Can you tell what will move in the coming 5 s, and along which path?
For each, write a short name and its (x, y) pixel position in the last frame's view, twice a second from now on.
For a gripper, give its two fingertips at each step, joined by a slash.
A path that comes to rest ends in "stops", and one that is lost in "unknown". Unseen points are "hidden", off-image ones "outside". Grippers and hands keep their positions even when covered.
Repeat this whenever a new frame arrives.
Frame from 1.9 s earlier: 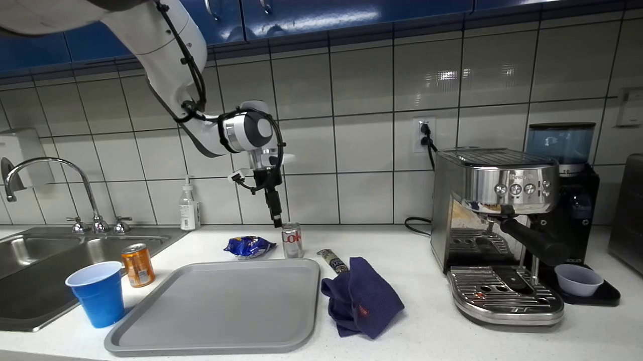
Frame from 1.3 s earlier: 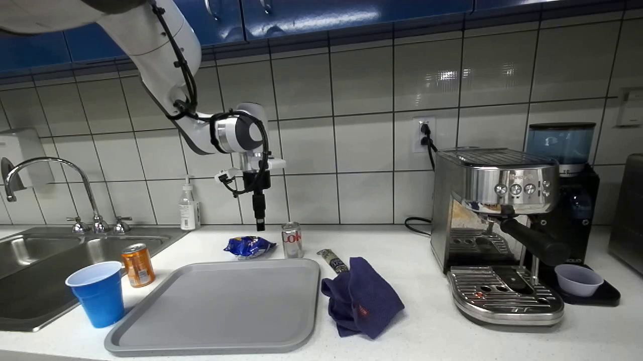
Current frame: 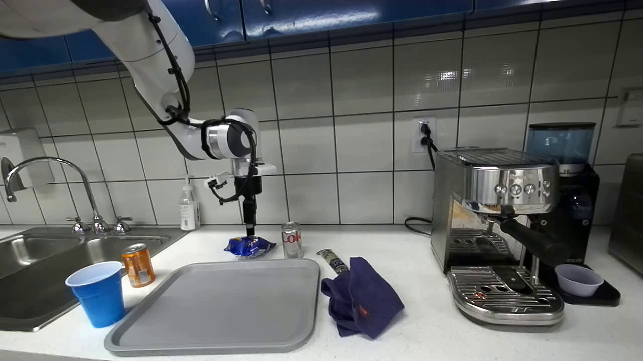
blue snack bag: (249, 247) (249, 247) (249, 247) (249, 247) (249, 247) (249, 247) (248, 248) (247, 243) (247, 239) (243, 236) (229, 241)
gripper: (253, 236)/(253, 227) (246, 243)/(249, 233) (246, 245)/(251, 236) (247, 244)/(252, 234) (248, 246)/(254, 236) (251, 246)/(253, 241) (251, 243)/(251, 243) (253, 240)/(253, 240) (255, 232)/(255, 231) (247, 229)/(247, 229) (232, 233)/(232, 233)

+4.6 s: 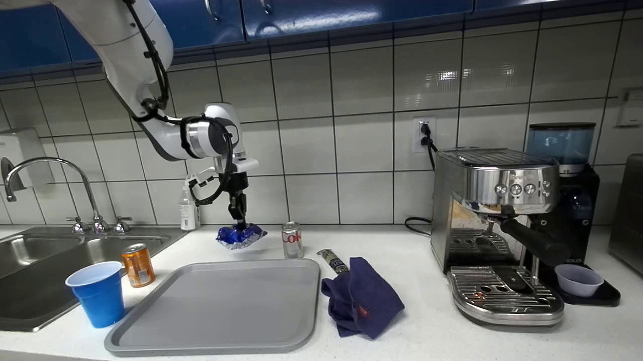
blue snack bag: (240, 237) (226, 242) (209, 252) (201, 261) (200, 275) stops
gripper: (244, 230)/(244, 230) (229, 235)/(229, 235) (212, 244)/(212, 244) (203, 253)/(203, 252) (202, 257)/(203, 254) (203, 257)/(204, 247) (209, 247)/(204, 237) (218, 245)/(203, 237) (218, 245)/(202, 238) (220, 243)/(203, 236) (218, 239)/(197, 232)

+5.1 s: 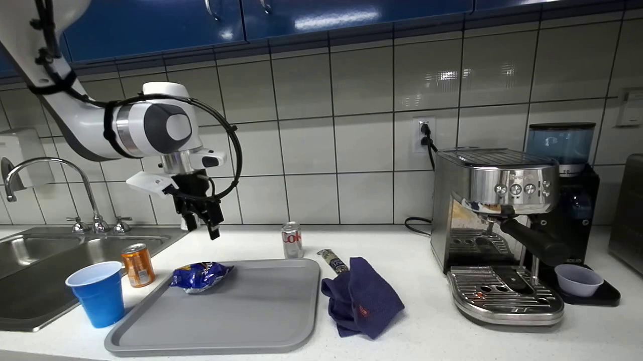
gripper: (216, 238)/(193, 231) (199, 234)/(174, 227) (180, 236)/(152, 228) (159, 240)/(129, 234) (144, 247)/(111, 242) (134, 253)/(98, 249) (126, 261)/(89, 259) (124, 269)/(87, 268) (123, 274)/(87, 273) (122, 278)/(88, 276) (123, 280)/(91, 278)

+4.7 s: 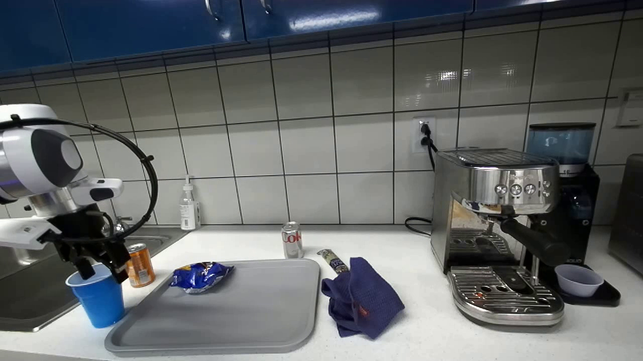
blue plastic cup: (98, 294) (98, 294) (98, 294) (98, 294) (97, 295) (95, 294) (87, 296) (80, 292) (87, 281) (94, 275) (108, 276)
gripper: (123, 279)/(89, 277) (123, 280)/(90, 278) (123, 282)/(90, 280) (124, 283)/(92, 281) (116, 284)/(103, 284) (110, 283)/(109, 282) (104, 283)/(102, 283) (96, 282)/(95, 281) (107, 269)/(105, 269) (114, 262)/(112, 262) (127, 262)/(125, 262)

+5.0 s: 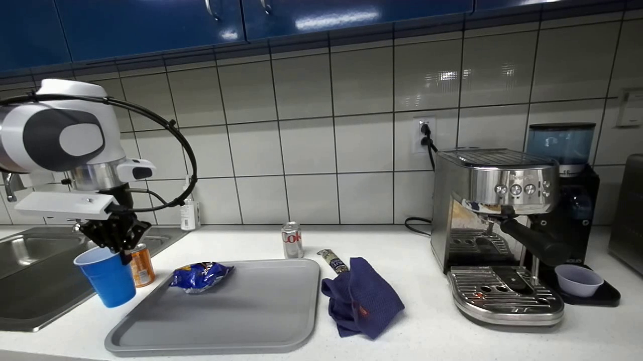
blue plastic cup: (108, 276) (137, 275) (143, 281) (147, 288) (147, 295) stops
gripper: (127, 262)/(125, 262) (157, 261)/(155, 261) (168, 267)/(166, 267) (170, 274)/(168, 274) (169, 281)/(167, 281) (174, 284)/(161, 284) (187, 280)/(148, 281) (194, 269)/(149, 271) (204, 250)/(162, 252) (226, 238)/(187, 237) (255, 240)/(217, 237)

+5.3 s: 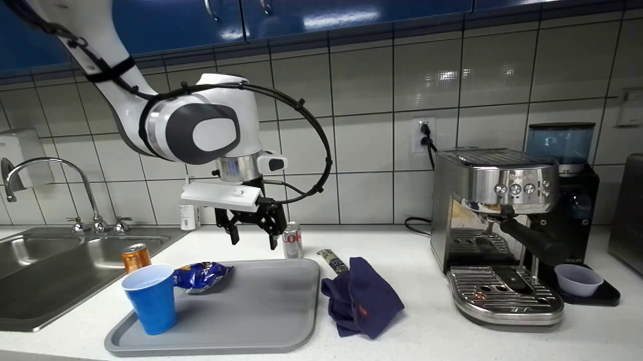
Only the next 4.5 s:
gripper: (273, 247)/(237, 244) (294, 253)/(258, 251) (293, 254)/(258, 252) (295, 257)/(259, 256) (315, 263)/(278, 263) (334, 268)/(298, 268) (355, 278)/(317, 279) (366, 290)/(328, 291) (369, 296)/(332, 297) (370, 297)/(333, 299)

